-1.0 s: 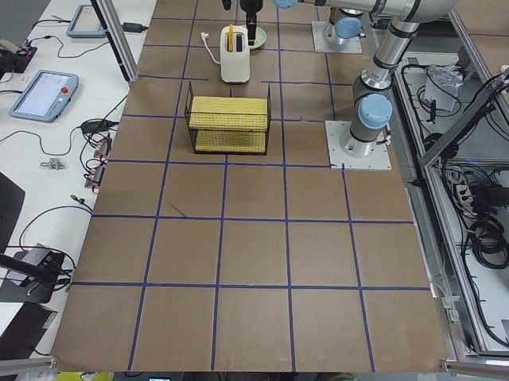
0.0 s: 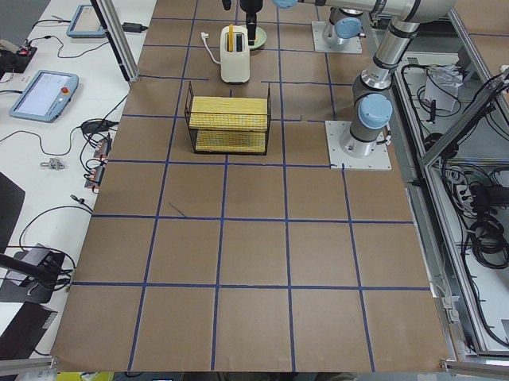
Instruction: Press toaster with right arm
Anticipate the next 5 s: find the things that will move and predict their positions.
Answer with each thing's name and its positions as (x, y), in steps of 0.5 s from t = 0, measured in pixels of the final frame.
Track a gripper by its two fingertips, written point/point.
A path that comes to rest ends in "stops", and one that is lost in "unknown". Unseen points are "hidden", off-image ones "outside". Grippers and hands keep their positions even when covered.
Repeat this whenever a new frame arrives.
left gripper: outside outside outside (235, 14)/(238, 14) (235, 22)/(237, 22) (235, 29)/(237, 29) (234, 33)/(237, 33) (234, 35)/(236, 35) stops

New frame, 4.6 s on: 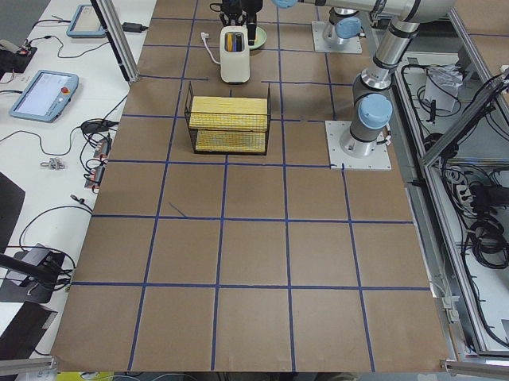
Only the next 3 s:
left gripper: (233, 38)/(235, 38) (233, 38)/(235, 38) (233, 38)/(235, 38) (233, 37)/(235, 37) (234, 26)/(236, 26) outside outside

